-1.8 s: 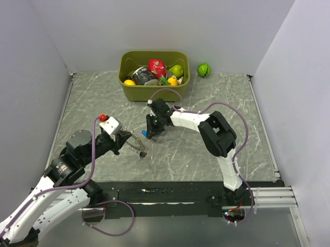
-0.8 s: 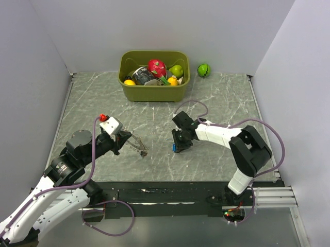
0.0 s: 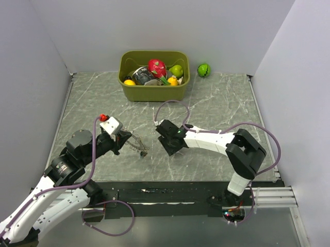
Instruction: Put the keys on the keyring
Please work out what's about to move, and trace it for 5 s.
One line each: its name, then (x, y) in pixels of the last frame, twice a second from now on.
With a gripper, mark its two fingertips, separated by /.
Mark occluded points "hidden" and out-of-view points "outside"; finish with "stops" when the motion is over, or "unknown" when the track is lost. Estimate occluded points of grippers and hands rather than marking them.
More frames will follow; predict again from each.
large metal keyring: (136, 143) (136, 143) (136, 143) (137, 143) (142, 144) (153, 146) (158, 149) (159, 149) (160, 149) stops
key with blue tag: hidden hidden hidden hidden (173, 143) (173, 145) (172, 145) (172, 143) (170, 143) (168, 144) (166, 145)
robot's left gripper: (131, 134)/(131, 134) (131, 134)/(131, 134) (131, 134)/(131, 134) (132, 134)/(132, 134) (138, 136)/(138, 136) (149, 135)/(149, 135) (156, 141)/(156, 141) (157, 141)/(157, 141) (158, 143)/(158, 143) stops
robot's right gripper: (170, 152)/(176, 148) (173, 152)/(177, 150) (174, 151)/(174, 151) (173, 148)/(173, 148) (175, 137)/(175, 137) (172, 141)/(172, 141) (173, 141)/(173, 141) (172, 139)/(172, 139) (170, 138)/(170, 138) (168, 141)/(168, 141) (166, 141)/(166, 141)

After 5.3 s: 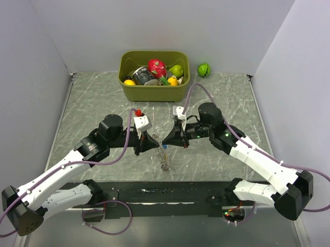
key with blue tag: (164, 146) (163, 147) (163, 147) (163, 146) (163, 146) (163, 148) (163, 151) (167, 150) (168, 150) (168, 151) (170, 152)
robot's left gripper: (159, 145)/(159, 145) (158, 145)/(158, 145) (157, 145)/(157, 145) (157, 144)/(157, 144) (157, 144)/(157, 144) (157, 144)/(157, 144) (159, 145)/(159, 145) (161, 144)/(161, 144) (162, 144)/(162, 144) (162, 145)/(162, 145) (158, 137)/(160, 145)
robot's right gripper: (162, 142)/(162, 142) (161, 143)/(161, 143) (161, 143)/(161, 143) (163, 141)/(163, 141) (162, 142)/(162, 142) (161, 144)/(162, 139) (168, 146)/(171, 129) (167, 149)/(166, 138) (165, 148)/(164, 139) (164, 144)/(164, 144) (166, 145)/(166, 145)

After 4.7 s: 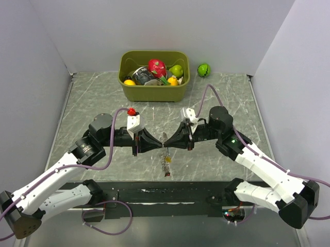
large metal keyring: (166, 153) (167, 150) (165, 156) (166, 155) (168, 154) (170, 153) (169, 150) (170, 150) (171, 150) (172, 151) (173, 154)
key with blue tag: (168, 152) (172, 152) (171, 154) (171, 154) (172, 154) (173, 153) (174, 149) (175, 149) stops
robot's left gripper: (162, 144)/(162, 145) (159, 136)/(161, 144) (164, 143)/(165, 149) (167, 146)/(167, 147) (167, 147)/(167, 148) (169, 146)/(169, 146) (169, 141)/(169, 141) (172, 138)/(172, 138) (172, 141)/(172, 141) (172, 137)/(172, 146) (173, 139)/(174, 147)
robot's right gripper: (164, 144)/(164, 144) (167, 145)/(167, 145) (167, 148)/(167, 148) (167, 148)/(167, 148) (167, 148)/(167, 148) (170, 146)/(170, 144) (174, 140)/(177, 129) (175, 145)/(175, 137) (173, 141)/(173, 141) (173, 143)/(173, 143) (172, 144)/(172, 144)

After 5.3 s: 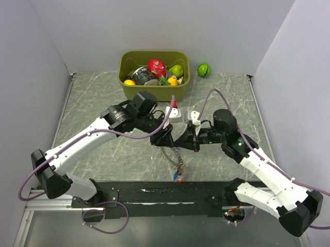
large metal keyring: (173, 156) (176, 150) (176, 151) (178, 149) (178, 148) (178, 146) (178, 148) (177, 153) stops
robot's left gripper: (173, 142)/(173, 146) (173, 143)/(173, 145) (171, 141)/(172, 145) (172, 143)/(172, 143) (172, 142)/(172, 142) (169, 140)/(169, 140) (170, 141)/(170, 141) (167, 144)/(167, 144) stops
robot's right gripper: (172, 144)/(172, 144) (173, 144)/(173, 144) (173, 144)/(173, 144) (173, 143)/(173, 143) (172, 143)/(173, 141) (173, 140)/(176, 128) (173, 140)/(174, 128) (175, 144)/(174, 136) (172, 143)/(171, 138) (172, 142)/(172, 142) (173, 143)/(173, 143)

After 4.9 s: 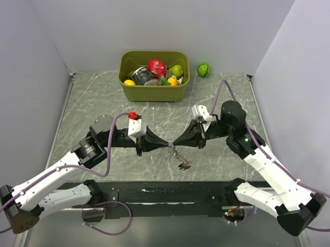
large metal keyring: (176, 153) (176, 154) (176, 154) (176, 153) (176, 154) (175, 156) (175, 162) (175, 163) (174, 161) (173, 158) (164, 157)
key with blue tag: (174, 147) (173, 148) (173, 149) (173, 148) (173, 148) (173, 150) (172, 155) (173, 157) (173, 157) (174, 157) (170, 159)
robot's left gripper: (168, 144)/(168, 144) (167, 144)/(167, 144) (168, 144)/(168, 144) (168, 144)/(168, 144) (168, 144)/(168, 144) (168, 145)/(168, 145) (167, 153)/(167, 153) (170, 152)/(170, 152) (169, 150)/(169, 150) stops
robot's right gripper: (173, 143)/(173, 143) (176, 150)/(173, 138) (173, 147)/(171, 140) (172, 143)/(172, 143) (171, 143)/(171, 143) (172, 143)/(172, 141) (176, 153)/(173, 140) (174, 155)/(171, 145) (172, 151)/(172, 151) (172, 150)/(172, 150) (169, 150)/(169, 150)

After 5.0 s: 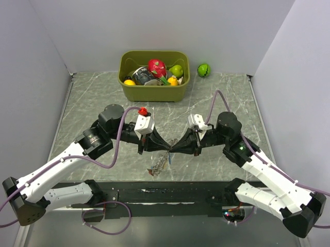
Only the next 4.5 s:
large metal keyring: (164, 157) (170, 158) (171, 154) (175, 148) (185, 139) (185, 139) (181, 141) stops
key with blue tag: (170, 159) (174, 157) (173, 154) (178, 146) (188, 136) (187, 143) (177, 141) (173, 141) stops
robot's left gripper: (171, 148)/(171, 148) (171, 147)/(171, 147) (172, 144)/(172, 144) (179, 138)/(179, 138) (188, 125)/(188, 125) (176, 137)/(176, 137) (166, 128)/(178, 138) (162, 119)/(174, 129) (145, 121)/(156, 123) (118, 120)/(131, 116)
robot's right gripper: (169, 150)/(169, 150) (174, 152)/(176, 132) (175, 150)/(180, 128) (177, 146)/(184, 125) (180, 145)/(188, 125) (177, 146)/(185, 127) (175, 145)/(183, 127) (173, 146)/(181, 128) (172, 138)/(183, 127) (205, 120)/(220, 123)

